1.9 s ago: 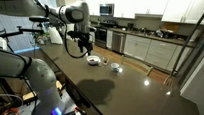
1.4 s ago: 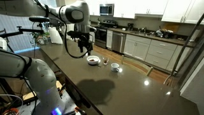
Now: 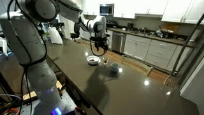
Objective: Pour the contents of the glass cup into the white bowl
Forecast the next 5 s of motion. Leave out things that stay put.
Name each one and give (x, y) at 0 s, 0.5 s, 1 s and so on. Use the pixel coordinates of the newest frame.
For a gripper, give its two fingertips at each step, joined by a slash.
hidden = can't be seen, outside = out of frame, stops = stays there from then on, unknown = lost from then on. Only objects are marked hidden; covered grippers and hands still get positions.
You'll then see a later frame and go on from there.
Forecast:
gripper: (104, 54)/(98, 51) (105, 54)/(99, 51) (104, 55)/(99, 52) (105, 56)/(99, 53) (105, 56)/(100, 54) (108, 56)/(102, 54) (109, 58)/(103, 56) (109, 60)/(104, 58) (109, 61)/(103, 59) (110, 62)/(104, 60) (111, 62)/(105, 61)

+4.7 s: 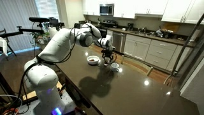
glass cup: (106, 62) (107, 62) (107, 63) (108, 64) (107, 65) (105, 66) (103, 68) (101, 69) (100, 71) stops
gripper: (111, 62)/(105, 61) (111, 63)/(105, 62) (111, 65)/(104, 63) (110, 65)/(105, 64) (109, 66)/(104, 65) (108, 68)/(103, 66) (105, 70)/(101, 68) (104, 72)/(99, 70) (103, 73)/(96, 70) (102, 72)/(96, 69) (103, 73)/(98, 69)

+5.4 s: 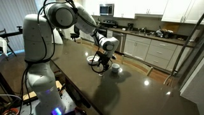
gripper: (102, 72)/(98, 67) (102, 72)/(99, 66) (102, 73)/(100, 67) (103, 74)/(103, 67) (104, 73)/(105, 67) (101, 75)/(103, 68) (101, 75)/(103, 69) (101, 75)/(105, 70) stops

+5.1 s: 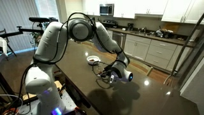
glass cup: (100, 71) (100, 71) (100, 71) (100, 71) (100, 71) (100, 71) (99, 70) (99, 70) (99, 70) (99, 68) (99, 65)
gripper: (100, 74)/(106, 70) (99, 74)/(105, 70) (99, 73)/(105, 70) (98, 72)/(104, 70) (97, 72)/(103, 69) (96, 71)/(102, 68) (95, 70)/(101, 68) (95, 70)/(100, 68) (95, 69)/(100, 67) (95, 68)/(101, 66) (95, 64)/(100, 62)

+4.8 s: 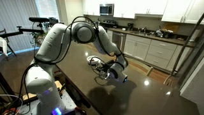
glass cup: (99, 66) (98, 63) (97, 60) (97, 60) (97, 59) (98, 57) (98, 55) (97, 55) stops
gripper: (96, 66)/(101, 64) (95, 62)/(99, 59) (94, 60)/(98, 57) (94, 61)/(98, 58) (94, 60)/(98, 57) (95, 57)/(99, 54) (95, 55)/(99, 52) (95, 56)/(98, 52) (94, 57)/(97, 53) stops

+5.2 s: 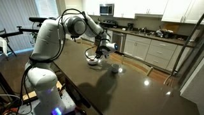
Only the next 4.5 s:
glass cup: (97, 56) (97, 57) (97, 57) (97, 57) (96, 57) (94, 57) (93, 58) stops

